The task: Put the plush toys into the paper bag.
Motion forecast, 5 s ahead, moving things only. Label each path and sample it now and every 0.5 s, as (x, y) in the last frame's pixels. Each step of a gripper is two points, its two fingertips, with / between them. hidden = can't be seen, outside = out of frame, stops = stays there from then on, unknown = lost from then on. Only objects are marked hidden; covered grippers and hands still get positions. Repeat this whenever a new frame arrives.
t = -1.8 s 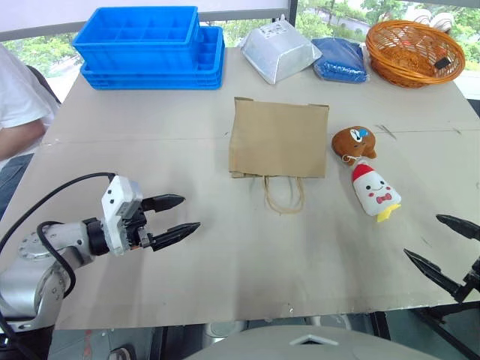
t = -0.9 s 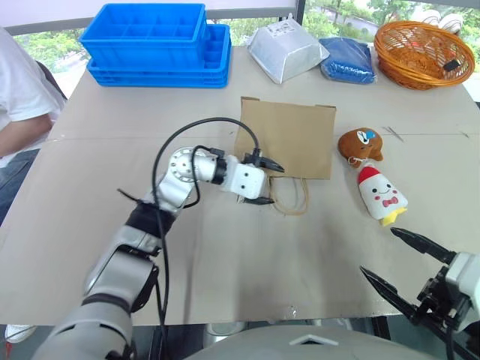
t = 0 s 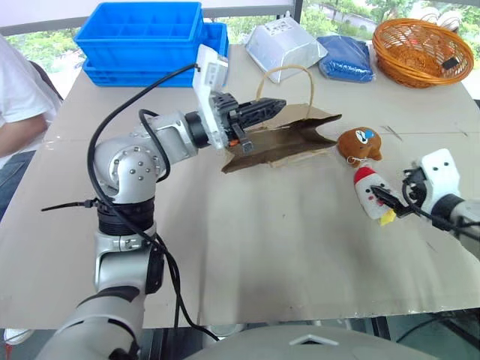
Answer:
brown paper bag: (282, 138) (291, 137) (299, 134) (283, 121) (254, 132) (238, 158) (234, 156) (240, 156) (237, 156) (234, 159) (232, 166)
white plush toy with red cap: (375, 195) (371, 134) (352, 98) (297, 134) (285, 132) hidden hidden hidden hidden hidden hidden
brown bear plush toy: (358, 145) (358, 145) (359, 144) (363, 142) (363, 142) (363, 142) (361, 142) (366, 115) (339, 82) (287, 131) hidden
left gripper: (285, 101)/(286, 103) (297, 103)/(298, 106) (303, 97)/(304, 99) (298, 80)/(300, 83) (297, 96)/(298, 99) (277, 100)/(278, 103) (275, 102)/(276, 105) (285, 101)/(286, 104) (277, 103)/(278, 106) (271, 94)/(272, 97) (278, 96)/(280, 99)
right gripper: (403, 172)/(371, 187) (388, 121)/(370, 131) (361, 93)/(353, 98) (302, 122)/(295, 128) (282, 125)/(278, 130) (312, 128)/(300, 136) (364, 116)/(340, 134) (366, 109)/(351, 122) (336, 85)/(330, 89) (286, 131)/(282, 140) (262, 162)/(260, 173)

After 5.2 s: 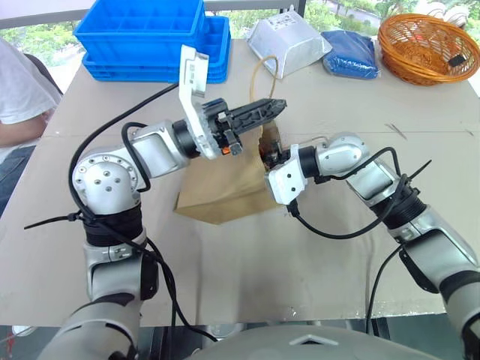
brown paper bag: (231, 169) (225, 164) (224, 164) (250, 156) (295, 150) (298, 149) (296, 151) (295, 157) (295, 157) (292, 154) (292, 148)
brown bear plush toy: hidden (246, 180) hidden (261, 169) (275, 156) (280, 158) hidden (277, 172) (277, 172) hidden hidden
left gripper: (285, 101)/(287, 104) (269, 121)/(270, 123) (269, 122)/(270, 124) (269, 104)/(270, 107) (280, 95)/(281, 98) (289, 85)/(290, 88) (283, 106)/(285, 109) (266, 98)/(274, 117) (229, 153)/(235, 178) (247, 166)/(251, 199) (255, 159)/(270, 187)
right gripper: (251, 162)/(249, 173) (315, 113)/(302, 140) (300, 125)/(292, 137) (310, 103)/(305, 107) (315, 72)/(311, 76) (334, 93)/(330, 97) (326, 124)/(323, 128) (347, 150)/(329, 180) (310, 201)/(309, 207) (275, 182)/(274, 187) (268, 179)/(268, 185)

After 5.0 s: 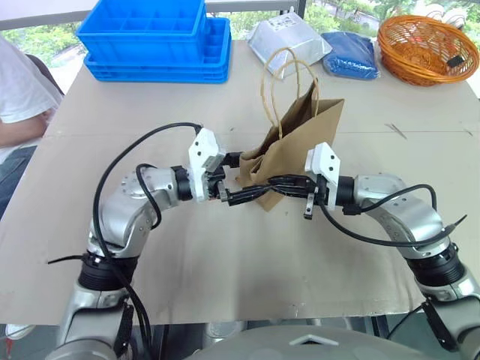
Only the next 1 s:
brown paper bag: (292, 148) (301, 146) (287, 162)
left gripper: (255, 159)/(270, 187) (266, 159)/(271, 166) (245, 167)/(247, 170)
right gripper: (268, 179)/(268, 185) (271, 184)/(270, 189) (321, 177)/(306, 202)

